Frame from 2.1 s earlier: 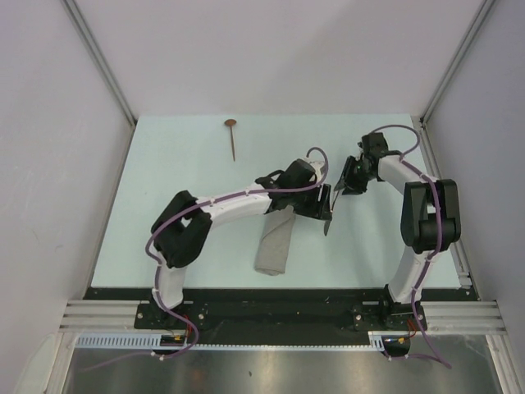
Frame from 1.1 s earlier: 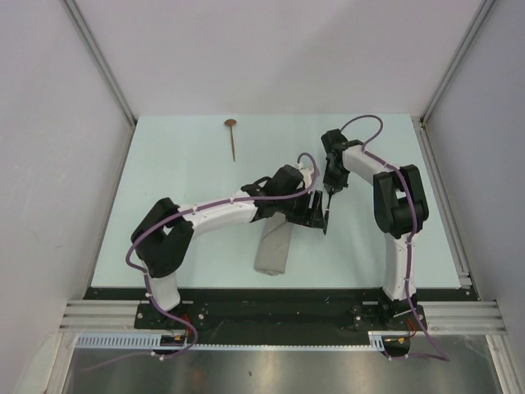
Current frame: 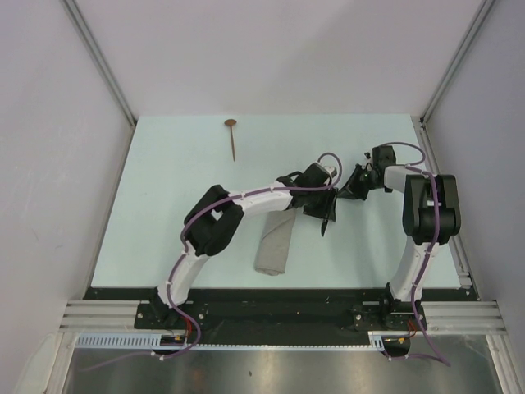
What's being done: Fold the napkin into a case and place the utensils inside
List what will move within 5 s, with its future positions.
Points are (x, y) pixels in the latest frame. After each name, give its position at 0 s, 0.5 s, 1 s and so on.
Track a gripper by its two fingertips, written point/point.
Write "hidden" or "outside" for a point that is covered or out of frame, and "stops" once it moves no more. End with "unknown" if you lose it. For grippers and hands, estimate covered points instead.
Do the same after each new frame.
robot's left gripper: (322, 218)/(335, 220) (316, 205)/(332, 208) (301, 216)/(317, 220) (301, 216)/(317, 220) (310, 226)/(325, 230) (319, 222)/(333, 225) (317, 206)/(332, 209) (303, 214)/(318, 218) (303, 213)/(318, 217) (304, 220)/(320, 224) (316, 221)/(331, 225)
robot's right gripper: (337, 196)/(337, 196) (330, 191)/(342, 195) (328, 197)/(342, 200) (332, 198)/(332, 198) (336, 200)/(336, 200) (336, 200)/(336, 200) (331, 196)/(345, 201) (329, 204)/(340, 208) (330, 205)/(334, 207) (331, 207)/(331, 207) (328, 207)/(328, 207)

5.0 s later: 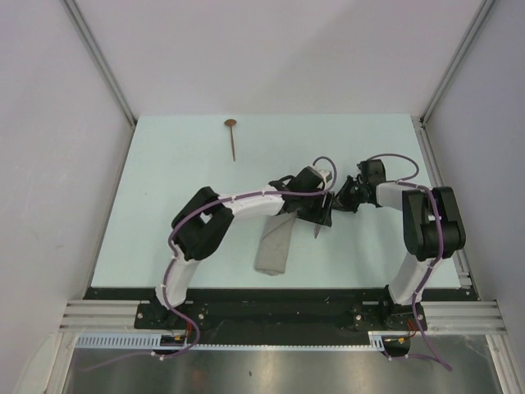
metal knife: (324, 216) (324, 219) (324, 222) (319, 227) (315, 232) (300, 237) (281, 236) (271, 221) (264, 216) (261, 217) (259, 224)
robot's left gripper: (316, 221)/(331, 225) (323, 220)/(326, 221) (321, 228)/(321, 228) (319, 230)/(319, 230) (317, 232)/(318, 232) (286, 246)/(296, 249) (281, 256)/(281, 256) (265, 244)/(265, 244) (258, 242)/(258, 242) (256, 243)/(256, 243) (242, 228)/(259, 227)
robot's right gripper: (328, 207)/(328, 207) (329, 208)/(329, 208) (329, 206)/(339, 214) (323, 222)/(333, 231) (318, 223)/(318, 223) (299, 226)/(299, 226) (285, 225)/(286, 226) (272, 223)/(283, 230) (263, 223)/(274, 230) (256, 222)/(267, 227) (258, 231)/(258, 231)

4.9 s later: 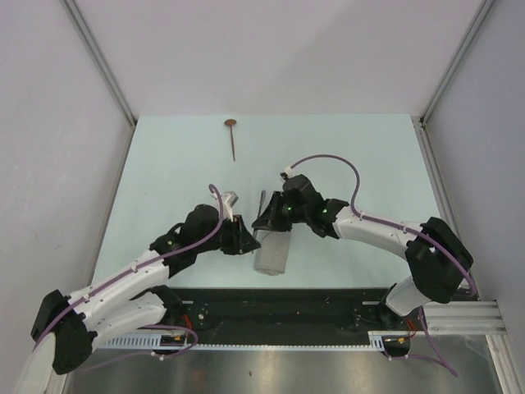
metal knife: (258, 218) (259, 238) (257, 240) (253, 232) (252, 231) (266, 243) (282, 256) (283, 254) (283, 252) (284, 249) (285, 241)
robot's left gripper: (253, 243)/(260, 243) (245, 219)/(259, 216) (255, 213)/(255, 213) (253, 213)/(253, 213) (253, 211)/(253, 211) (248, 200)/(258, 196) (282, 198)/(282, 198) (294, 200)/(294, 200) (293, 203)/(293, 203) stops
robot's right gripper: (255, 226)/(255, 226) (259, 244)/(259, 244) (254, 253)/(262, 250) (253, 263)/(260, 261) (256, 263)/(261, 262) (264, 271)/(264, 271) (286, 283)/(286, 283) (284, 286)/(284, 286) (280, 280)/(280, 280) (279, 276)/(279, 276) (281, 265)/(281, 265)

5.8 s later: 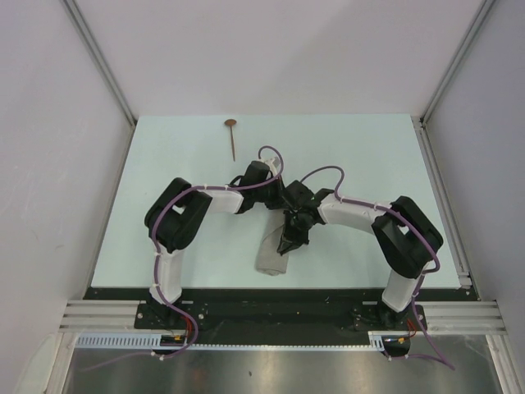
copper spoon: (232, 138) (232, 138) (232, 138) (232, 138) (232, 138) (232, 138) (232, 138) (229, 158) (225, 191) (227, 194) (229, 197)
robot's left gripper: (296, 205)/(296, 205) (297, 207)/(297, 207) (260, 167)/(273, 163) (226, 147)/(241, 144) (222, 146)/(235, 142) (230, 147)/(238, 144) (233, 152)/(234, 151) (226, 166)/(226, 166) (221, 202)/(221, 202) (223, 217)/(223, 217) (223, 216)/(229, 213)
robot's right gripper: (282, 251)/(282, 251) (276, 246)/(287, 249) (299, 222)/(316, 224) (303, 212)/(322, 212) (317, 207)/(336, 208) (322, 207)/(340, 210) (329, 202)/(346, 205) (323, 206)/(339, 210) (272, 187)/(286, 192) (221, 203)/(231, 208) (222, 196)/(223, 196)

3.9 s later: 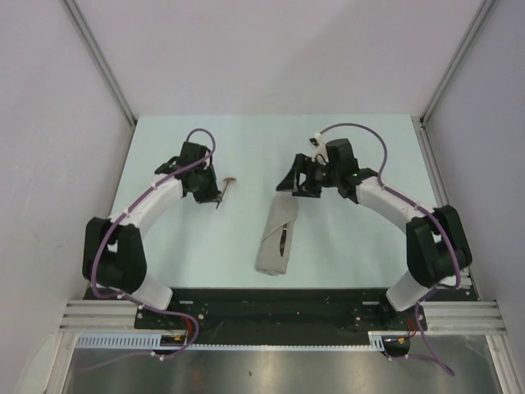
copper spoon: (225, 190) (227, 194) (228, 197) (248, 195) (265, 200) (264, 204) (264, 202) (266, 207) (263, 204) (267, 200) (279, 210)
robot's left gripper: (220, 199)/(220, 199) (223, 217)/(223, 217) (224, 216)/(229, 215) (216, 192)/(227, 187) (227, 207)/(237, 195) (236, 217)/(244, 203) (241, 215)/(241, 215) (242, 215)/(242, 215) (243, 210)/(243, 210) (244, 208)/(244, 208) (246, 213)/(246, 213)
robot's right gripper: (277, 189)/(292, 194) (222, 201)/(232, 207) (222, 197)/(222, 197) (241, 180)/(241, 180) (267, 200)/(267, 199) (258, 202)/(258, 201) (259, 211)/(265, 188) (271, 192)/(294, 185) (286, 184)/(309, 184) (257, 217)/(280, 211) (253, 196)/(261, 195)

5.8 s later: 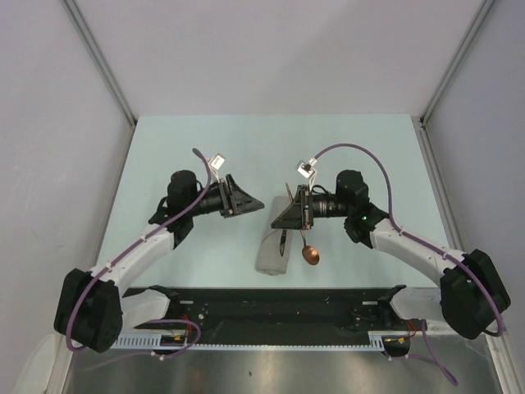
copper spoon: (301, 229) (292, 230) (283, 230) (274, 231) (280, 239) (287, 247) (288, 252) (288, 257) (285, 259) (279, 262) (276, 263)
robot's left gripper: (258, 207)/(264, 204) (272, 204)/(275, 203) (271, 197)/(271, 197) (262, 192)/(262, 192) (266, 193)/(266, 193) (263, 165)/(268, 162) (286, 197)/(286, 197) (284, 198)/(284, 198) (283, 203)/(283, 203) stops
robot's right gripper: (271, 225)/(272, 225) (260, 240)/(261, 240) (266, 236)/(274, 232) (287, 254)/(291, 253) (282, 255)/(282, 255) (288, 265)/(288, 265) (294, 291)/(294, 291) (287, 287)/(287, 287) (287, 286)/(287, 286) (281, 284)/(281, 284) (276, 281)/(276, 281)

